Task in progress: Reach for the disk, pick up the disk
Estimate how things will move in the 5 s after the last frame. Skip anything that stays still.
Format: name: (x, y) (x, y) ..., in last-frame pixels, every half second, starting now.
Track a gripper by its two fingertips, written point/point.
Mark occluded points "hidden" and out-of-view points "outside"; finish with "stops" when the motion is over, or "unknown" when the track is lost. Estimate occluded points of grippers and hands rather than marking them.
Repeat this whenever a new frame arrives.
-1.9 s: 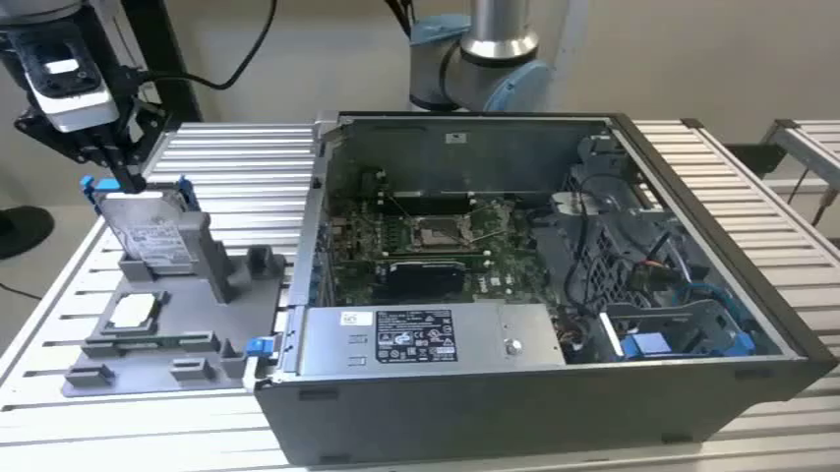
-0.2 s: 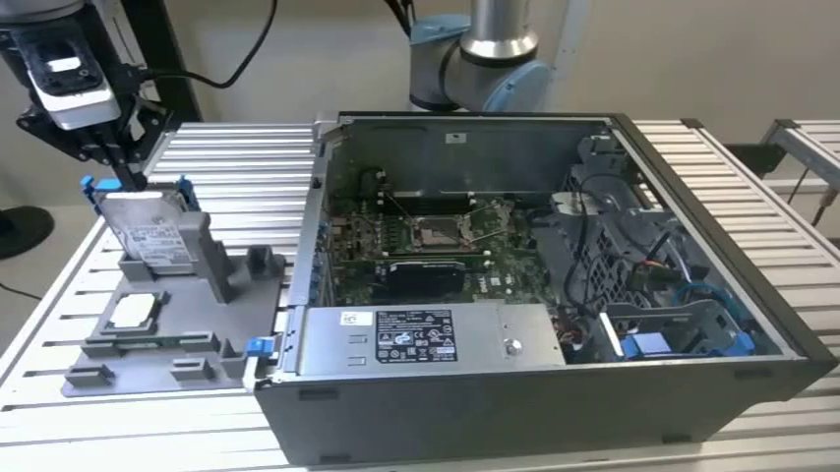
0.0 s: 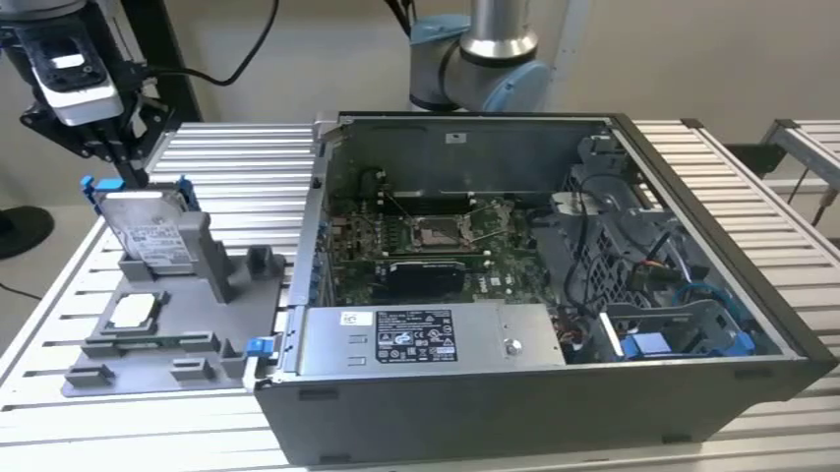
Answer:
gripper: (144, 187)/(144, 187) (145, 178)/(145, 178) (127, 175)/(127, 175) (111, 172)/(111, 172) stops

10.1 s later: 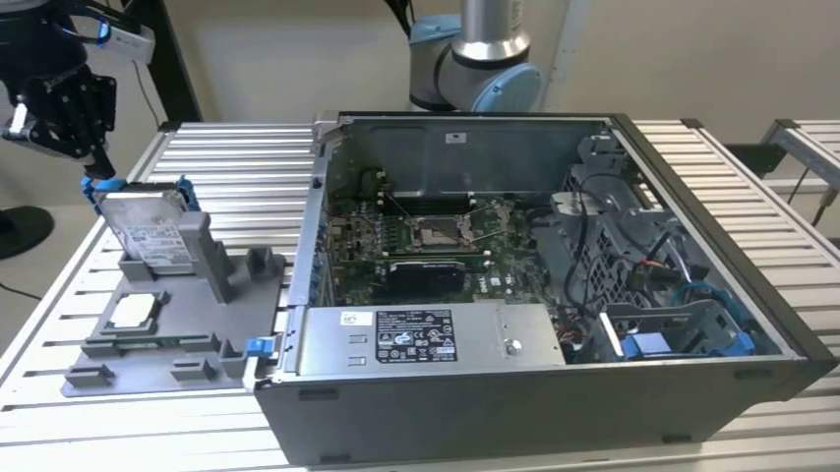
gripper: (105, 177)/(105, 177) (105, 177)/(105, 177) (120, 145)/(76, 193) (120, 145)/(76, 193) (121, 146)/(77, 195) (125, 152)/(82, 200) (128, 158)/(87, 207) (131, 165)/(92, 213) (134, 170)/(96, 219) (137, 176)/(101, 226) (140, 182)/(106, 231)

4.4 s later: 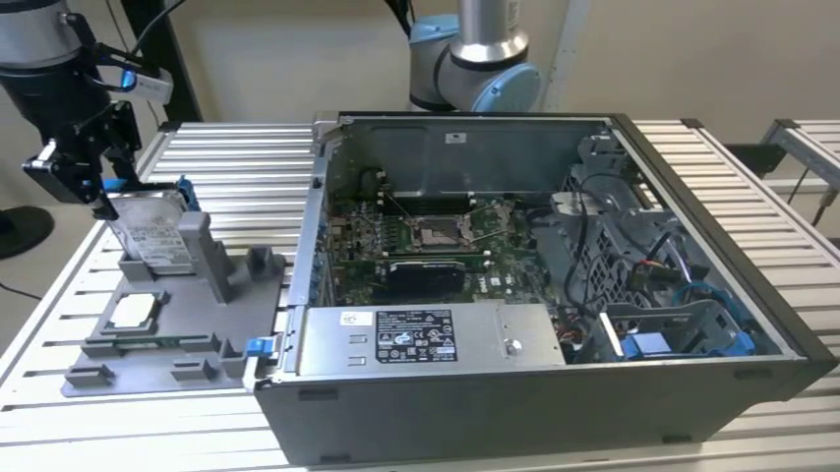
gripper: (137, 175)/(100, 224) (140, 181)/(105, 230) (142, 187)/(110, 236) (145, 192)/(115, 242) (147, 197)/(119, 247) (147, 198)/(120, 247) (139, 229)/(139, 229) stops

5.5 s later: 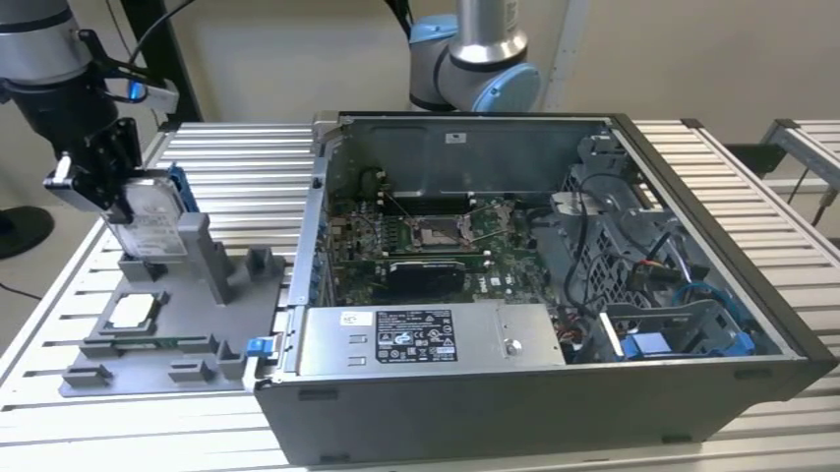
hard disk in blue caddy: (147, 216) (143, 207) (139, 200) (136, 195) (134, 189) (132, 186) (131, 183) (129, 180) (129, 176) (127, 173) (125, 169)
gripper: (131, 215)/(131, 215) (124, 204)/(124, 204) (120, 196)/(120, 196) (116, 190)/(116, 190) (113, 184)/(113, 184) (111, 181)/(111, 181) (109, 177)/(109, 177) (107, 174)/(107, 174) (105, 171)/(105, 171) (103, 167)/(103, 167) (102, 164)/(102, 164)

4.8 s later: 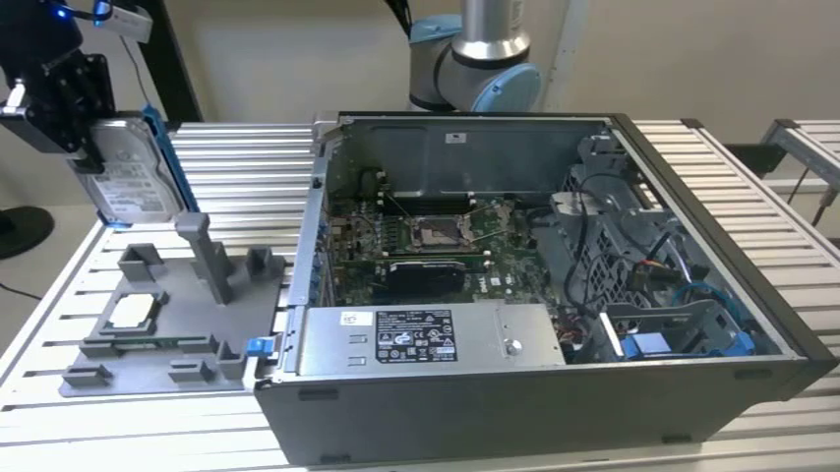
hard disk in blue caddy: (126, 172) (124, 166) (122, 160) (120, 153) (117, 147) (115, 142) (113, 140) (110, 131) (106, 123) (101, 114) (96, 104)
gripper: (102, 165)/(102, 165) (100, 162)/(100, 162) (95, 153)/(95, 153) (89, 143)/(89, 143) (86, 137)/(86, 137) (86, 137)/(86, 137) (84, 134)/(84, 134) (79, 126)/(79, 126) (74, 117)/(74, 117) (69, 107)/(69, 107) (63, 98)/(63, 98)

